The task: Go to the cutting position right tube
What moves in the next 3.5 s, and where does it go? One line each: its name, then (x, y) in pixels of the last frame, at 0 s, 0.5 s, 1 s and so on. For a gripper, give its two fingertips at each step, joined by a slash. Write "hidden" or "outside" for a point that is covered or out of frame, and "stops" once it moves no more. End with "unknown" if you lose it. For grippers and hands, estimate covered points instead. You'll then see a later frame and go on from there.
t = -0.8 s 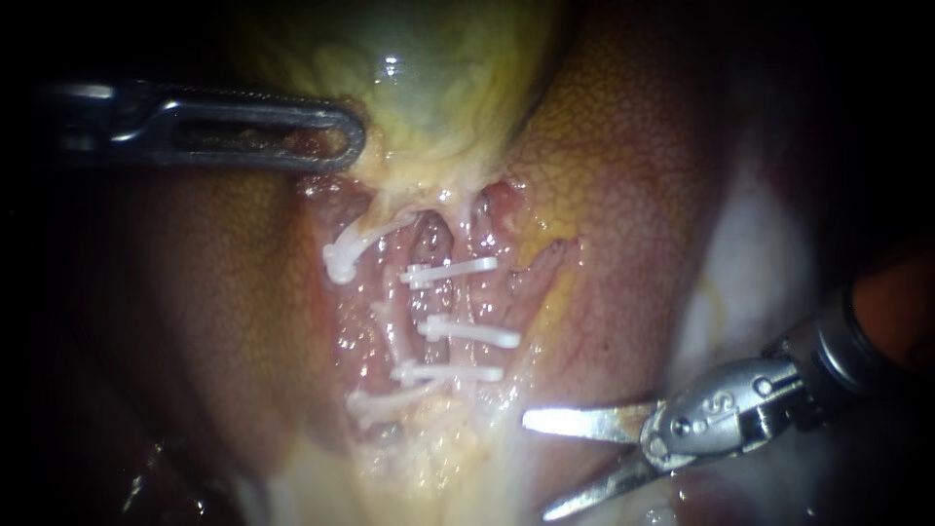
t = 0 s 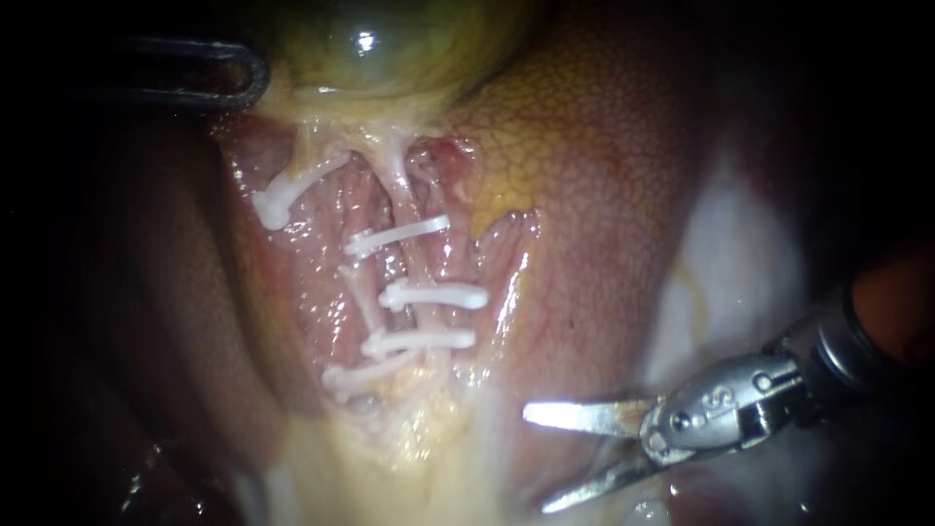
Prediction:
left gripper: (267, 75)/(263, 83) (272, 77)/(267, 86) (276, 79)/(272, 88) (279, 80)/(274, 89) (281, 81)/(277, 90) stops
right gripper: (524, 412)/(542, 508) (508, 345)/(517, 444) (488, 279)/(485, 370) (467, 275)/(450, 353) (447, 271)/(414, 336) (402, 274)/(399, 336) (357, 273)/(386, 333) (323, 274)/(362, 332)

